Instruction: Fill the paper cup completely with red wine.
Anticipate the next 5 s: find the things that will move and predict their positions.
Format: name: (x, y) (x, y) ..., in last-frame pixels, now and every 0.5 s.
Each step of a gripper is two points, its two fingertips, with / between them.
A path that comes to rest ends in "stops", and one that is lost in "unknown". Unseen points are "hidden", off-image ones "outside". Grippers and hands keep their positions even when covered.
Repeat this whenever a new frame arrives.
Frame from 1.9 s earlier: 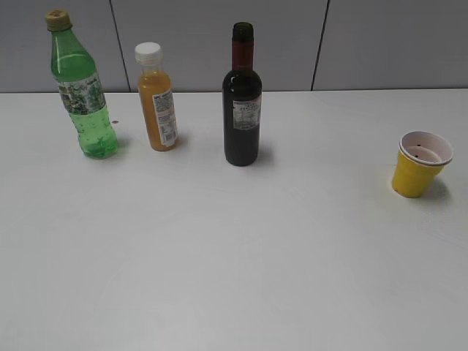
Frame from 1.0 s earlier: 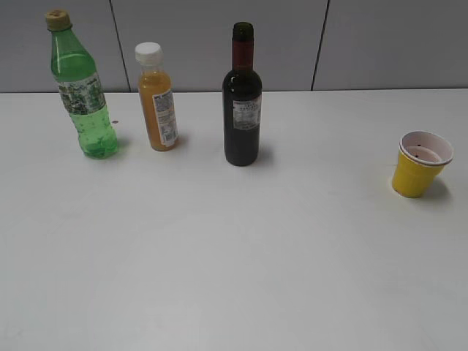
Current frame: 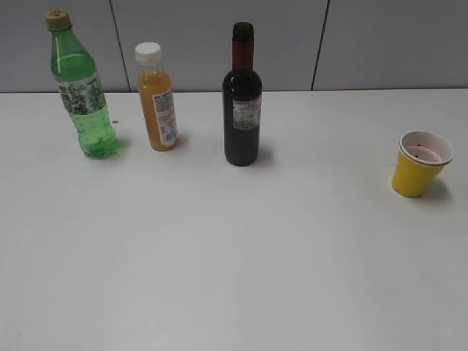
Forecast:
yellow paper cup: (421, 164) (421, 164) (421, 164) (421, 164) (421, 164) (421, 164) (421, 164) (420, 162) (422, 163) (413, 163) (352, 160)
robot's right gripper: outside outside (444, 155)/outside (412, 203)/(455, 203) (403, 191)/(444, 193) (393, 188)/(436, 190) (389, 180)/(429, 182) (384, 171)/(421, 172) (389, 173)/(417, 174) (386, 165)/(414, 164) (314, 180)/(332, 166)

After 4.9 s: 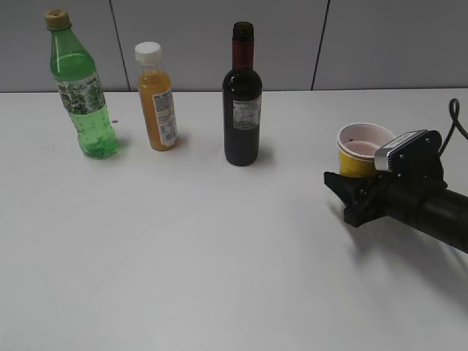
yellow paper cup: (364, 158) (313, 165) (262, 173) (217, 192) (217, 194) (217, 197) (216, 203) (215, 209) (214, 212) stops
robot's right gripper: (328, 175)/(348, 163) (285, 176)/(296, 157) (248, 192)/(254, 170) (195, 227)/(197, 201) (196, 234)/(199, 209) (194, 232)/(197, 208) (194, 234)/(196, 209) (198, 248)/(198, 216) (202, 251)/(201, 219) (224, 248)/(220, 216) (233, 256)/(228, 225)

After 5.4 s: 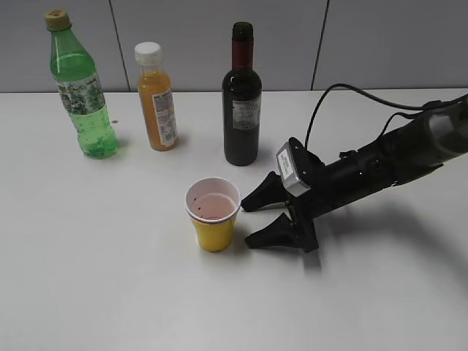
robot's right gripper: (249, 243)/(244, 213) (258, 228)/(253, 198) (304, 171)/(310, 145) (390, 100)/(422, 88) (425, 59)/(462, 61) (446, 62)/outside outside outside outside outside outside

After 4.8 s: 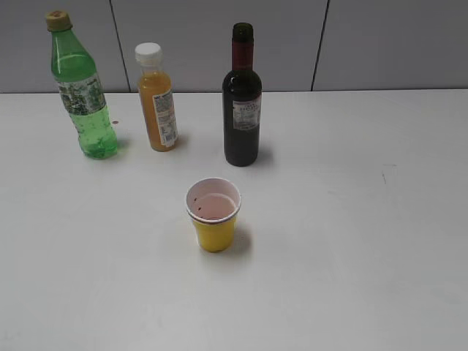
robot's left gripper: outside outside outside outside outside outside outside outside/(17, 52) (55, 71)/(99, 90) (121, 94)/(151, 115) (171, 91)/(199, 117)

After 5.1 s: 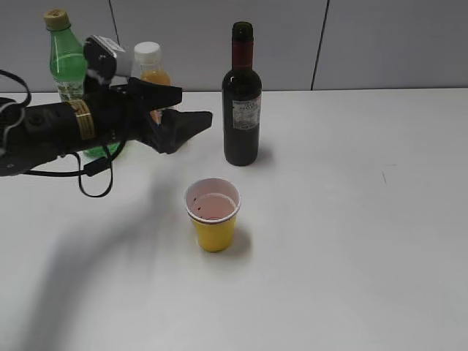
dark red wine bottle: (242, 101) (242, 101) (242, 101) (243, 101) (248, 102) (245, 100) (238, 97) (231, 87) (210, 74) (177, 63) (123, 76)
robot's left gripper: (179, 92)/(206, 118) (204, 98)/(230, 121) (225, 96)/(250, 118) (232, 97)/(256, 117) (241, 99)/(263, 117) (249, 103)/(270, 120) (245, 101)/(266, 117) (231, 78)/(253, 95) (220, 71)/(243, 88) (184, 62)/(212, 81) (117, 74)/(153, 92)

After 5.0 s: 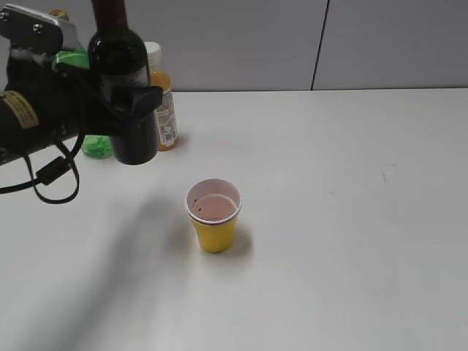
dark red wine bottle: (123, 76) (67, 93) (72, 105) (83, 125) (89, 143) (87, 144) (88, 155) (92, 163) (95, 155) (94, 152) (92, 150)
robot's left gripper: (117, 74)/(153, 92) (55, 94)/(98, 109) (55, 102)/(100, 122) (63, 105)/(105, 136) (69, 134)/(104, 166) (61, 122)/(94, 157) (71, 133)/(96, 170) (79, 142)/(96, 181) (86, 130)/(100, 169) (87, 127)/(96, 167) (87, 124)/(93, 165)

